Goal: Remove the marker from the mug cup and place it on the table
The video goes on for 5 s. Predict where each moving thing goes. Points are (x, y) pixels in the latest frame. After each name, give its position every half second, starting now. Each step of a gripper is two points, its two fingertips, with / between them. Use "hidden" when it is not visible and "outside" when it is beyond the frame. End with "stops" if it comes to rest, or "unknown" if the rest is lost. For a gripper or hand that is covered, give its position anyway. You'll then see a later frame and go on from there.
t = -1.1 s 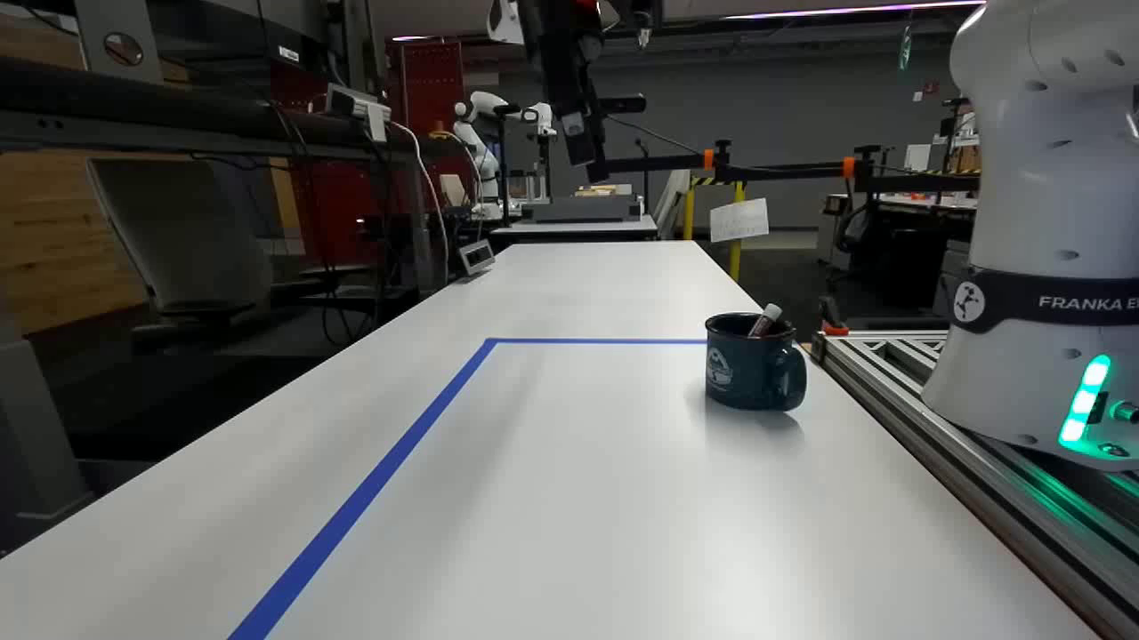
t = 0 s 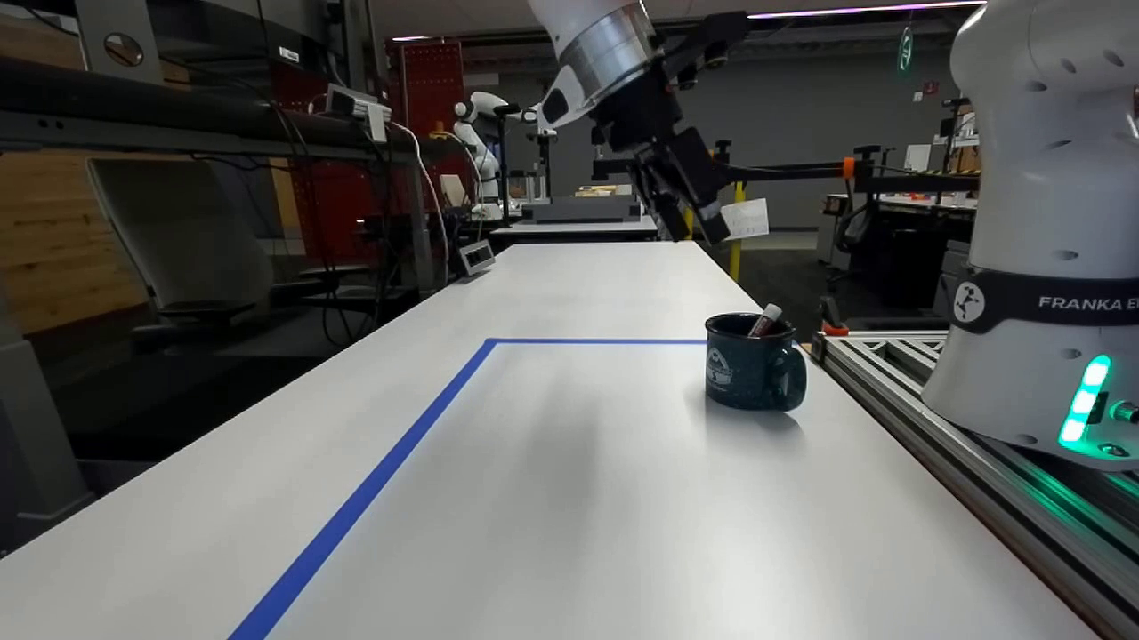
red Expo marker: (747, 341) (747, 341) (747, 341) (747, 341) (747, 341) (747, 341) (746, 343) (741, 340) (735, 335) (714, 299) (688, 263)
gripper: (681, 238)/(717, 240) (687, 242)/(727, 246) (693, 274)/(743, 291) (700, 286)/(751, 308) (712, 297)/(766, 314) (733, 312)/(768, 322) (743, 318)/(775, 328) (756, 324)/(774, 331) (753, 322)/(764, 326) (742, 273)/(753, 276) (712, 243)/(718, 248)

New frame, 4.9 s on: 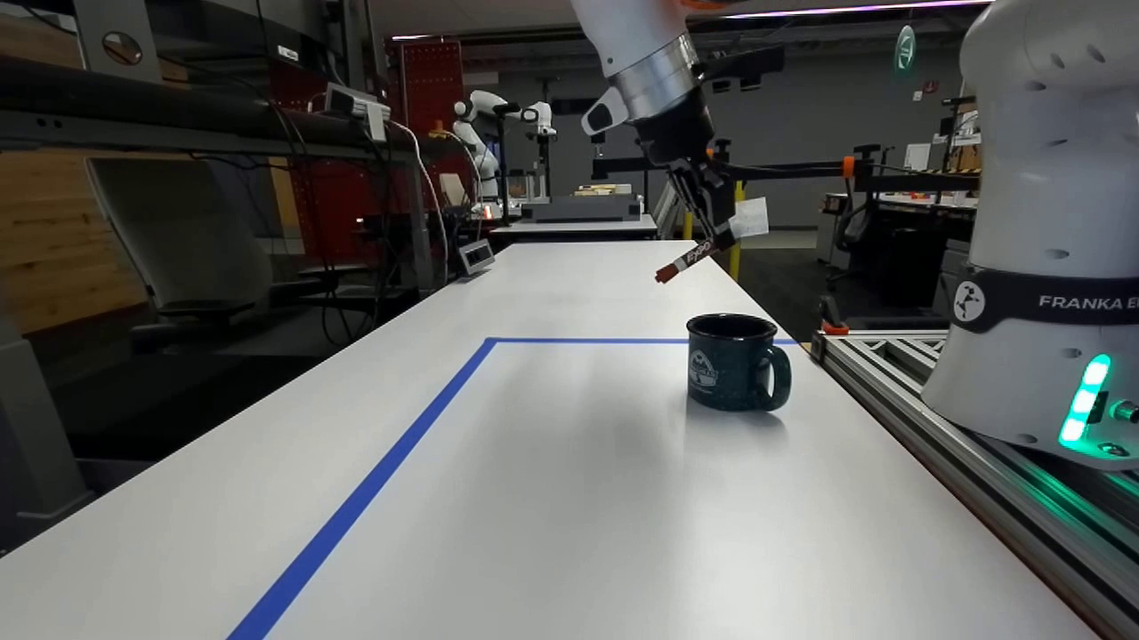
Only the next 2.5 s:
red Expo marker: (692, 258) (660, 294) (627, 330) (596, 365) (591, 377) (591, 377)
gripper: (718, 242)/(725, 246) (655, 278)/(655, 284) (643, 342)/(642, 348) (617, 362)/(616, 369) (606, 355)/(605, 378) (630, 296)/(644, 321)

